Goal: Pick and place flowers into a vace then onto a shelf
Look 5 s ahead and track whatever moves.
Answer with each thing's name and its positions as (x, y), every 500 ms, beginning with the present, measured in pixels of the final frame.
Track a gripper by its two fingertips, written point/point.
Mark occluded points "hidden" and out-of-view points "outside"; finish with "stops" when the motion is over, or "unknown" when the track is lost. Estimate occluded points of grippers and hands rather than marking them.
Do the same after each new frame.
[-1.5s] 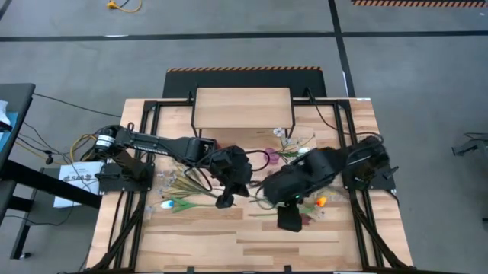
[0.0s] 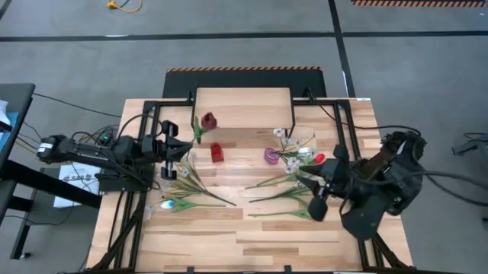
dark red tulip: (201, 129) (211, 124) (222, 118) (232, 112) (221, 112) (210, 113) (206, 115) (203, 117) (205, 117) (208, 117) (208, 121)
robot's left gripper: (193, 145)/(193, 145) (192, 136)/(192, 136) (213, 131)/(213, 131) (218, 128)/(218, 128) (215, 130)/(215, 130) (205, 130)/(205, 130) (199, 136)/(199, 136) (200, 135)/(200, 135) (202, 136)/(202, 136) (203, 140)/(203, 140) (208, 144)/(206, 149)
robot's right gripper: (296, 175)/(299, 168) (293, 179)/(296, 172) (292, 177)/(296, 171) (292, 177)/(296, 170) (269, 148)/(274, 142) (241, 117)/(245, 111) (211, 130)/(217, 117) (205, 130)/(209, 117) (198, 125)/(202, 115) (200, 121)/(200, 120) (202, 126)/(202, 126)

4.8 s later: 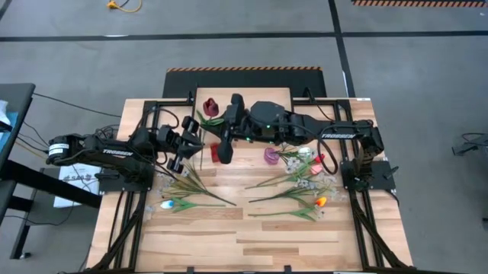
dark red tulip: (208, 119) (208, 125) (209, 132) (209, 137) (210, 135) (209, 128) (200, 114) (204, 118) (205, 119) (206, 121) (219, 123)
robot's left gripper: (204, 145)/(203, 147) (216, 143)/(213, 152) (219, 145)/(215, 156) (219, 145)/(217, 152) (219, 146)/(219, 146) (217, 142)/(217, 142) (206, 121)/(206, 121) (209, 131)/(209, 131) (208, 133)/(208, 133) (208, 131)/(208, 131) (218, 133)/(218, 133)
robot's right gripper: (201, 124)/(201, 123) (204, 134)/(204, 134) (206, 144)/(206, 144) (207, 146)/(207, 146) (206, 146)/(207, 143) (220, 155)/(222, 139) (245, 141)/(250, 128) (250, 143)/(254, 132) (254, 149)/(257, 138) stops

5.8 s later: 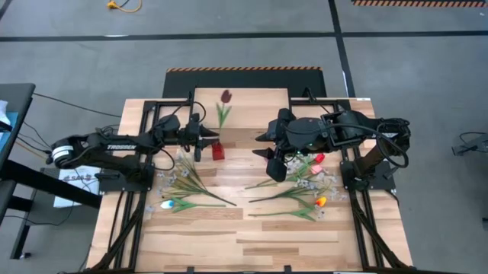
robot's left gripper: (219, 135)/(220, 139) (204, 137)/(203, 143) (174, 160)/(171, 166) (174, 174)/(171, 180) (175, 180)/(172, 186) (176, 179)/(173, 185) stops
robot's right gripper: (253, 151)/(256, 141) (255, 152)/(258, 141) (268, 159)/(270, 150) (284, 190)/(284, 181) (298, 205)/(300, 195) (285, 232)/(287, 223) (280, 239)/(281, 231) (290, 236)/(292, 229) (292, 232)/(293, 225) (294, 221)/(296, 214) (293, 216)/(293, 210)

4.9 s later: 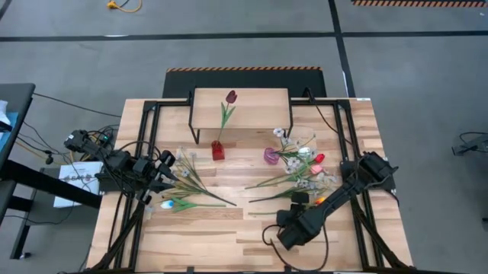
orange-yellow tulip: (298, 211) (297, 209) (297, 211) (300, 220) (302, 228) (307, 235) (305, 250) (300, 246) (302, 224) (300, 214) (294, 207)
pale blue flower sprig: (304, 191) (304, 191) (304, 193) (303, 202) (302, 212) (301, 220) stops
robot's left gripper: (179, 181)/(176, 187) (179, 182)/(176, 187) (179, 182)/(176, 187) (180, 181)/(177, 186) (185, 183)/(182, 188) (185, 183)/(183, 188) (186, 182)/(183, 187) (186, 182)/(183, 187) (193, 184)/(190, 190) (211, 194)/(209, 200) (230, 198)/(227, 204)
robot's right gripper: (294, 218)/(294, 211) (293, 217)/(293, 212) (293, 217)/(293, 217) (279, 228)/(279, 228) (268, 233)/(268, 233) (298, 236)/(298, 236) (297, 255)/(297, 255) (288, 255)/(288, 255) (285, 226)/(285, 226) (287, 216)/(287, 216) (283, 213)/(283, 213)

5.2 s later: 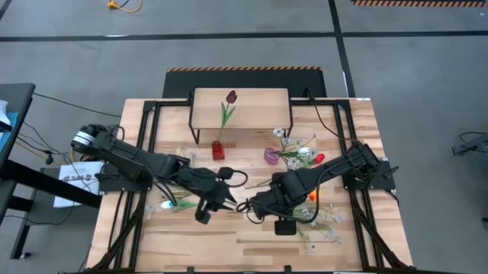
orange-yellow tulip: (291, 204) (290, 202) (289, 200) (288, 198) (287, 197) (286, 195) (284, 194) (257, 144) (213, 124) (200, 150) (207, 166)
robot's left gripper: (236, 203)/(234, 209) (245, 210)/(242, 215) (248, 207)/(245, 212) (247, 206)/(244, 211) (246, 205)/(245, 206) (244, 204)/(244, 204) (242, 198)/(242, 198) (232, 161)/(232, 161) (196, 150)/(196, 150) (198, 173)/(198, 173) (199, 176)/(199, 176)
robot's right gripper: (281, 209)/(281, 209) (279, 206)/(279, 206) (278, 204)/(278, 204) (273, 201)/(273, 201) (273, 201)/(273, 201) (270, 204)/(270, 201) (268, 203)/(267, 192) (289, 159)/(291, 150) (275, 129)/(281, 123) (223, 147)/(226, 139) (208, 169)/(211, 152)

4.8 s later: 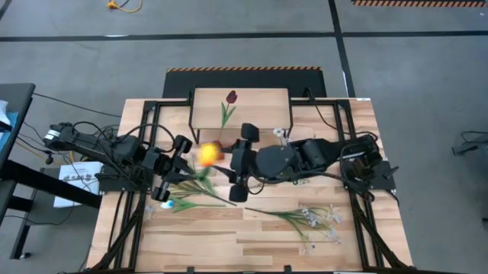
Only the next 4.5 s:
orange-yellow tulip: (205, 167) (211, 164) (210, 159) (208, 153) (209, 154) (208, 157) (208, 161) (207, 164) stops
robot's left gripper: (198, 177)/(198, 177) (199, 175)/(199, 175) (200, 174)/(200, 174) (201, 174)/(201, 174) (205, 175)/(203, 181) (208, 168)/(204, 179) (218, 181)/(213, 192) (218, 179)/(214, 188) (218, 181)/(218, 181) (219, 175)/(219, 175)
robot's right gripper: (213, 165)/(216, 151) (202, 175)/(203, 159) (201, 174)/(201, 164) (200, 167)/(200, 166) (205, 165)/(205, 165) (208, 173)/(208, 173) (208, 177)/(208, 177) (210, 180)/(210, 180) (210, 180)/(210, 180) (221, 186)/(220, 170)

